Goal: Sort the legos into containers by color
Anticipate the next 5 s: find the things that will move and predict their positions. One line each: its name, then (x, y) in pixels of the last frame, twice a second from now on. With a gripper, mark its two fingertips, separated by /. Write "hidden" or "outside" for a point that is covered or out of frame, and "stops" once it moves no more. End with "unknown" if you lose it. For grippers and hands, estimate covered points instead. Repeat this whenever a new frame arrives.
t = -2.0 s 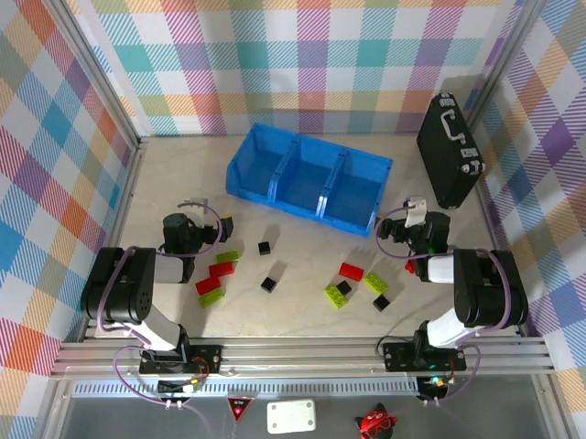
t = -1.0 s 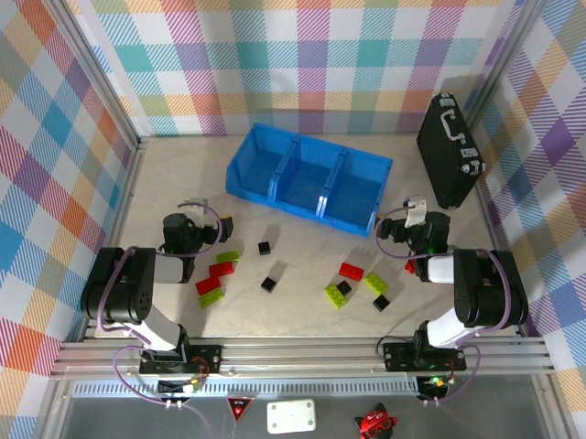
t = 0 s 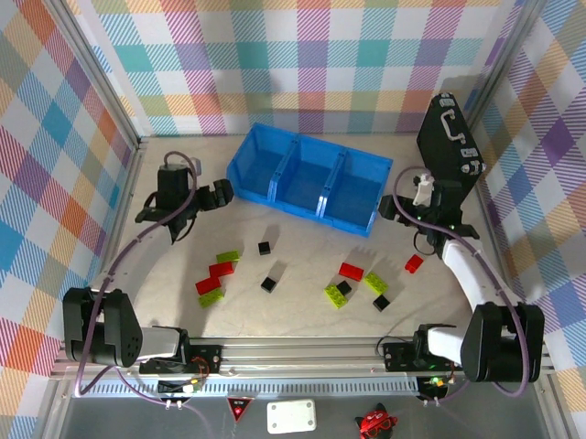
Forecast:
blue three-compartment bin: (309, 179) (309, 179) (305, 176) (301, 171) (298, 167) stops
small red lego brick: (414, 263) (414, 263) (414, 263) (414, 263) (414, 263) (414, 263) (414, 263) (414, 263) (414, 264) (413, 262) (406, 248)
robot's left gripper: (197, 194)/(227, 188) (203, 204)/(233, 200) (206, 206)/(235, 203) (206, 207)/(235, 203) (206, 208)/(235, 205) (208, 210)/(237, 206) stops
robot's right gripper: (382, 203)/(404, 208) (366, 205)/(382, 210) (373, 198)/(378, 200) (371, 184)/(376, 185) (367, 177)/(377, 179) (369, 179)/(390, 183) (396, 228)/(416, 238) (406, 253)/(423, 266) (405, 260)/(419, 270) (408, 262)/(418, 269) (402, 254)/(411, 259)

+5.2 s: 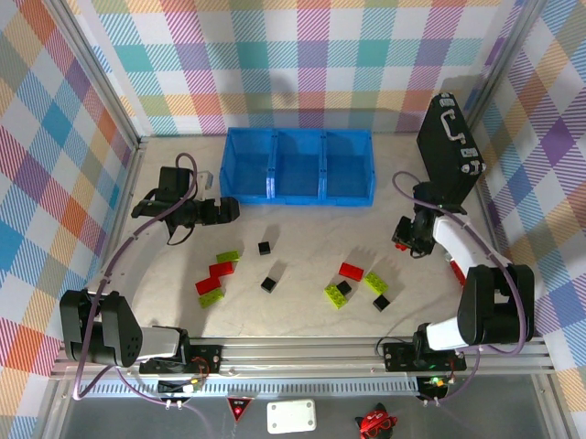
small red lego brick: (403, 242) (385, 224) (366, 206) (348, 188) (346, 188) (344, 188) (344, 188) hidden hidden hidden hidden
red lego brick: (208, 285) (208, 285) (208, 285) (208, 285) (208, 285) (208, 285) (208, 285) (208, 285) (208, 286) (209, 286) (218, 272)
robot's left gripper: (207, 213)/(235, 210) (203, 210)/(233, 207) (200, 208)/(230, 206) (198, 212)/(229, 209) (199, 214)/(229, 211) (199, 221)/(229, 217) (192, 253)/(223, 245) (185, 293)/(217, 278) (196, 288)/(224, 275) (197, 289)/(220, 280) (202, 280)/(221, 271)
robot's right gripper: (399, 241)/(408, 245) (384, 196)/(394, 199) (346, 173)/(355, 174) (344, 192)/(352, 192) (342, 192)/(352, 192) (339, 180)/(352, 180) (336, 187)/(350, 188) (337, 201)/(351, 201) (338, 202)/(352, 202) (339, 203)/(352, 203) (340, 208)/(354, 208)

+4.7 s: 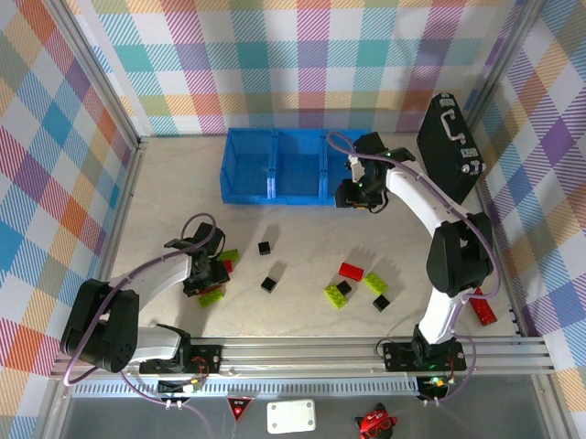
red lego brick: (210, 286) (224, 262) (239, 238) (244, 221) (246, 214) (246, 213) (259, 209) (302, 193) (339, 179) (353, 183) (356, 186)
robot's left gripper: (198, 288)/(219, 280) (210, 268)/(227, 258) (233, 242)/(244, 227) (242, 225)/(248, 208) (245, 220)/(249, 202) (243, 220)/(248, 202) (237, 226)/(245, 202) (219, 242)/(237, 222) (208, 250)/(229, 232) (202, 251)/(224, 233) (199, 255)/(223, 237)
robot's right gripper: (340, 206)/(354, 206) (333, 214)/(346, 215) (289, 227)/(301, 228) (257, 227)/(267, 223) (241, 220)/(251, 216) (239, 214)/(244, 212) (248, 216)/(253, 214) (302, 195)/(308, 195) (335, 178)/(341, 178) (351, 183)/(357, 182) (351, 184)/(361, 182)

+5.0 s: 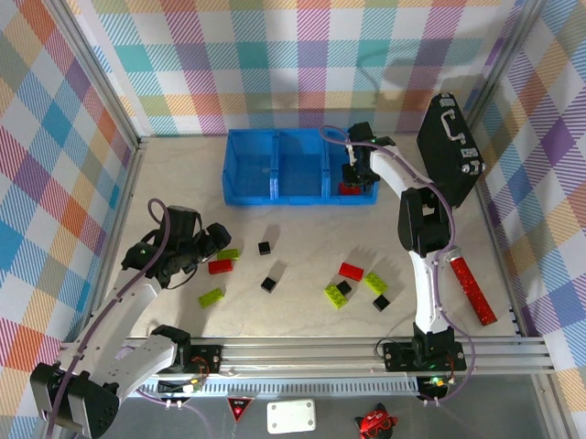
red lego brick: (220, 266) (220, 266) (220, 266) (220, 266) (220, 266) (222, 265) (233, 253) (247, 230) (253, 212) (251, 205) (251, 204)
robot's left gripper: (199, 254)/(223, 237) (200, 258)/(226, 246) (202, 260)/(231, 254) (205, 263)/(233, 261) (207, 266)/(232, 264) (209, 266)/(230, 264) (224, 253)/(242, 248) (242, 234)/(253, 221) (248, 218)/(254, 202) (247, 210)/(251, 194) (247, 210)/(250, 194)
robot's right gripper: (351, 184)/(361, 182) (352, 175)/(363, 173) (355, 191)/(366, 191) (358, 201)/(370, 201) (357, 200)/(369, 200) (355, 200)/(367, 200) (344, 205)/(356, 205) (308, 219)/(319, 219) (272, 221)/(281, 217) (253, 218)/(262, 213) (245, 210)/(252, 206)

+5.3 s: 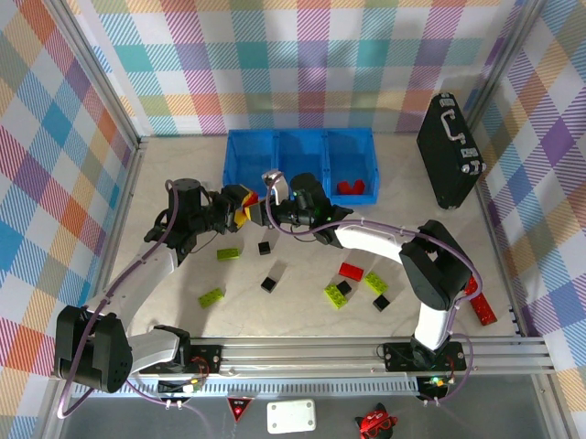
red lego brick: (251, 204) (252, 207) (285, 196) (319, 184) (346, 175) (350, 176) stops
robot's left gripper: (246, 211)/(250, 195) (245, 217)/(251, 197) (226, 226)/(243, 211) (215, 247)/(238, 238) (213, 253)/(238, 246) (212, 256)/(237, 248) (210, 256)/(236, 249) (210, 257)/(236, 249) (213, 256)/(238, 248) (239, 241)/(263, 237) (253, 245)/(273, 243)
robot's right gripper: (247, 210)/(251, 207) (249, 213)/(253, 211) (270, 218)/(275, 216) (323, 204)/(329, 203) (344, 174)/(350, 173) (347, 176)/(352, 175) (347, 178)/(354, 177) (347, 178)/(357, 177) (352, 181)/(362, 180) (360, 199)/(370, 199) (365, 209)/(375, 208)

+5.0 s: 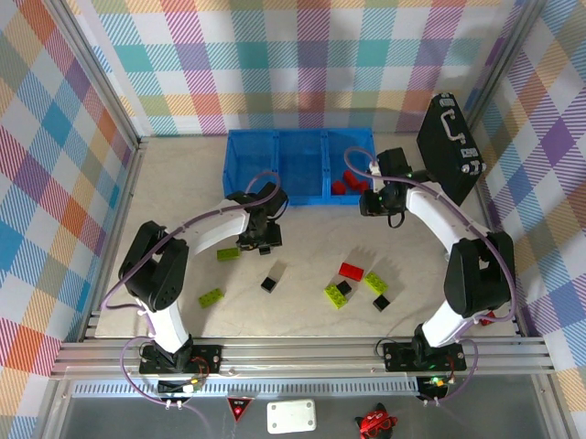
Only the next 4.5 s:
small black lego brick: (264, 248) (264, 248) (265, 247) (264, 233) (254, 205) (254, 198) (254, 192) (254, 191) (254, 191) hidden
robot's left gripper: (253, 245)/(273, 243) (258, 251)/(272, 249) (260, 250)/(270, 249) (261, 235)/(272, 235) (248, 201)/(259, 199) (247, 179)/(257, 179) (247, 189)/(257, 188) (247, 192)/(258, 192) (244, 187)/(256, 186) (237, 199)/(249, 198)
robot's right gripper: (365, 209)/(375, 208) (365, 212)/(376, 211) (365, 210)/(376, 210) (368, 216)/(378, 215) (372, 223)/(383, 223) (373, 227)/(384, 227) (371, 228)/(382, 228) (368, 230)/(379, 229) (367, 230)/(378, 230) (366, 240)/(378, 240)

